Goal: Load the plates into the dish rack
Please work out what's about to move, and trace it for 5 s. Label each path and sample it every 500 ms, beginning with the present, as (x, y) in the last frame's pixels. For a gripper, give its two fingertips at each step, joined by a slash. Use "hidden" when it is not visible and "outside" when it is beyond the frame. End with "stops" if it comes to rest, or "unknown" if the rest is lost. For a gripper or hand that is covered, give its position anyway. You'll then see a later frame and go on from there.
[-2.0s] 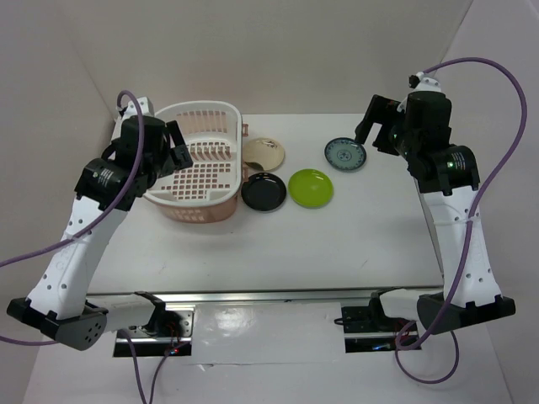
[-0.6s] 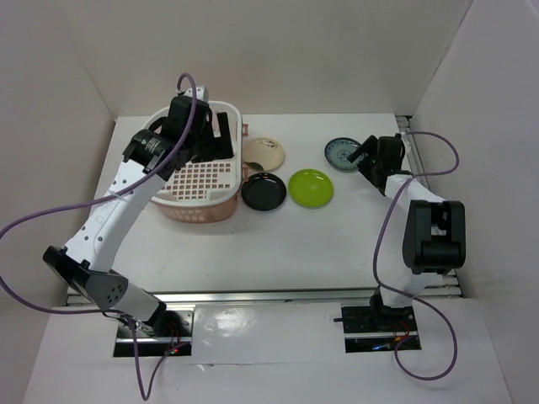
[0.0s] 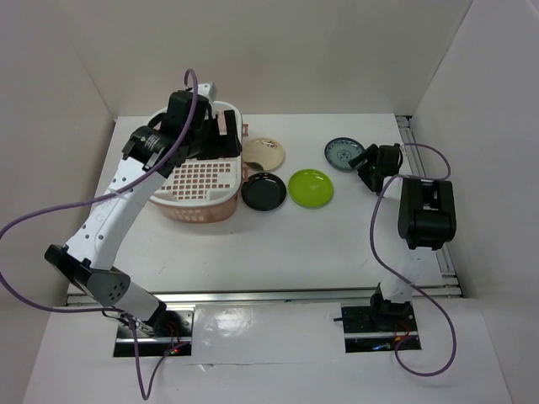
blue patterned plate: (345, 154) (345, 154) (344, 152) (342, 153) (331, 152) (315, 145) (299, 137) (288, 139) (280, 137) hidden hidden
robot's left gripper: (210, 150)/(241, 148) (215, 150)/(245, 149) (215, 150)/(245, 149) (214, 149)/(245, 148) (238, 141)/(267, 143) (249, 141)/(277, 143) (257, 145)/(283, 147) (258, 140)/(270, 141) (262, 137)/(262, 137) (220, 113)/(220, 113) (158, 97)/(158, 97)
robot's right gripper: (351, 163)/(364, 178) (356, 155)/(364, 166) (360, 161)/(361, 163) (360, 160)/(360, 160) (354, 148)/(354, 148) (330, 129)/(330, 129) (315, 130)/(315, 130) (307, 132)/(307, 132) (297, 133)/(305, 133) (298, 126)/(311, 131) (297, 132)/(311, 139)

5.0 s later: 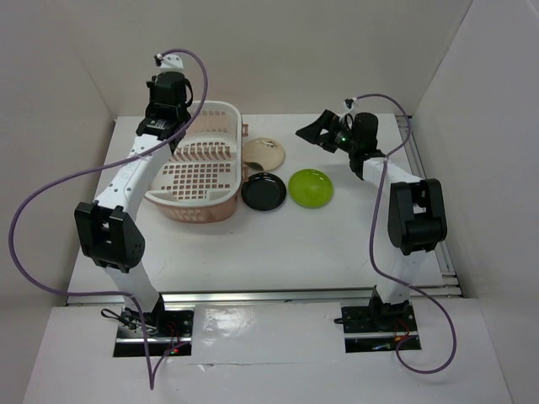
robot's left gripper: (156, 99)/(156, 99) (156, 118)/(156, 118) (155, 123)/(155, 123) (159, 133)/(159, 133) (159, 137)/(159, 137) (163, 142)/(163, 142) (162, 144)/(163, 144) (157, 148)/(165, 148) (147, 134)/(173, 134) (163, 105)/(194, 103) (184, 116)/(211, 113)
robot's right gripper: (297, 132)/(311, 139) (296, 134)/(310, 141) (295, 135)/(309, 142) (295, 134)/(308, 141) (294, 136)/(307, 144) (294, 136)/(307, 144) (294, 136)/(307, 144) (294, 136)/(306, 144) (294, 138)/(308, 146) (297, 135)/(310, 141) (287, 151)/(298, 156)

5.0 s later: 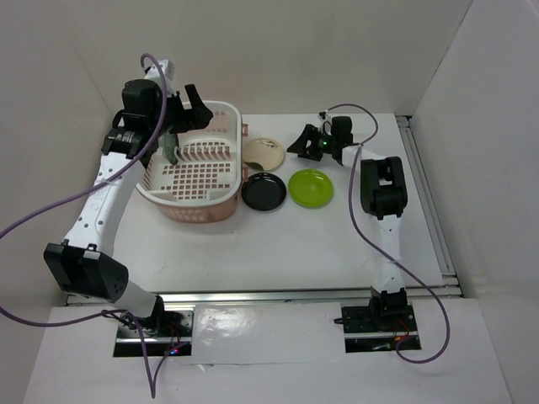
cream plate with dark patch: (264, 154) (264, 154) (262, 154) (273, 147) (285, 136) (275, 133) (265, 131) hidden hidden hidden hidden
robot's left gripper: (184, 116)/(211, 113) (187, 120)/(213, 117) (185, 122)/(211, 119) (184, 124)/(211, 120) (196, 126)/(222, 122) (224, 121)/(246, 118) (239, 119)/(244, 119) (240, 121)/(240, 121) (188, 85)/(188, 85) (178, 107)/(178, 107) (176, 115)/(176, 115)
robot's right gripper: (287, 151)/(298, 156) (280, 153)/(288, 156) (279, 156)/(280, 157) (286, 154)/(286, 154) (312, 126)/(312, 126) (288, 118)/(288, 118) (285, 126)/(285, 126) (279, 123)/(289, 125) (283, 128)/(297, 131) (277, 131)/(290, 135) (275, 134)/(288, 138)

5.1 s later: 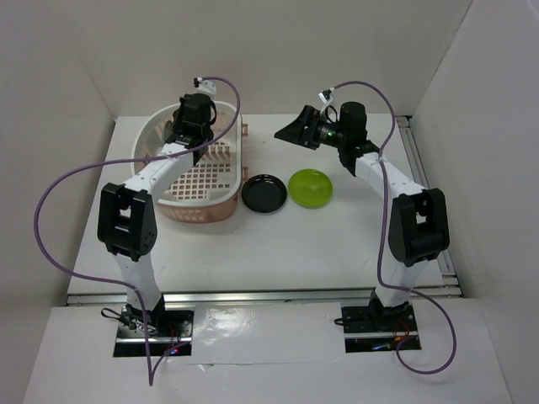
lime green plate: (311, 188) (311, 188) (311, 188) (311, 188) (311, 188) (311, 188) (311, 188) (311, 188) (310, 188) (309, 184) (308, 167)
robot's left gripper: (176, 114)/(176, 114) (174, 122)/(174, 122) (176, 127)/(176, 127) (176, 131)/(176, 131) (177, 135)/(177, 135) (173, 135)/(185, 137) (183, 114)/(212, 115) (276, 141)/(303, 150) (282, 153)/(307, 163) (271, 152)/(298, 162) (273, 144)/(301, 153)
robot's right gripper: (275, 134)/(287, 139) (275, 134)/(287, 138) (274, 134)/(286, 139) (274, 134)/(284, 139) (274, 134)/(284, 139) (273, 136)/(284, 141) (287, 155)/(306, 160) (329, 181)/(349, 191) (322, 191)/(335, 199) (326, 189)/(326, 189) (343, 173)/(343, 173)

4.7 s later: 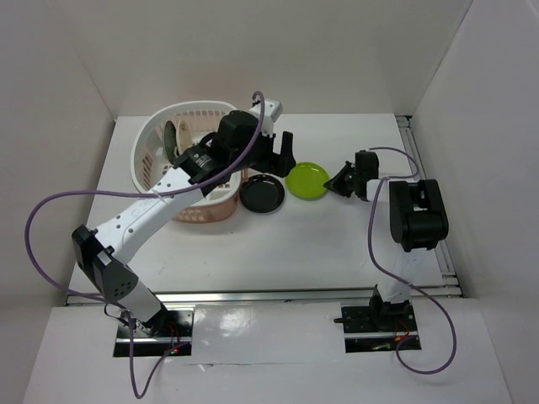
lime green plate: (307, 181) (308, 156) (300, 146) (295, 141) (273, 123) (229, 105) hidden hidden hidden hidden hidden
robot's left gripper: (268, 153)/(295, 163) (276, 134)/(303, 141) (260, 132)/(284, 133) (273, 140)/(285, 140) (266, 129)/(266, 129) (209, 113)/(210, 113) (192, 121)/(193, 121) (188, 134)/(188, 134) (191, 137)/(191, 137) stops
robot's right gripper: (327, 186)/(327, 186) (346, 147)/(346, 147) (320, 146)/(320, 146) (317, 140)/(317, 140) (313, 132)/(326, 138) (306, 146)/(321, 154) stops

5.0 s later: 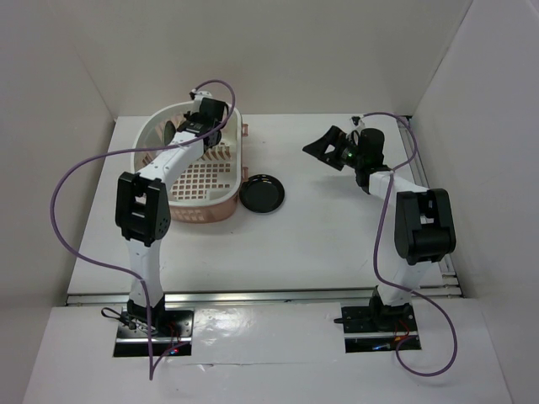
black plate: (262, 194) (262, 194) (262, 194) (262, 194) (262, 194) (263, 193) (271, 189) (281, 174) (298, 132) (289, 135) (252, 114)
robot's left gripper: (190, 138)/(191, 138) (191, 141)/(191, 141) (192, 145)/(197, 145) (182, 142)/(208, 141) (196, 107)/(226, 102) (252, 135)/(277, 144) (252, 138)/(276, 148) (245, 137)/(272, 144) (254, 129)/(280, 131) (262, 124)/(273, 124) (250, 111)/(250, 111)
robot's right gripper: (304, 148)/(318, 157) (304, 148)/(318, 156) (304, 148)/(317, 157) (303, 158)/(317, 167) (284, 181)/(297, 186) (277, 188)/(284, 191) (279, 194)/(279, 194) (316, 177)/(316, 177) (319, 132)/(319, 132) (305, 132)/(305, 132) (297, 132)/(313, 136)

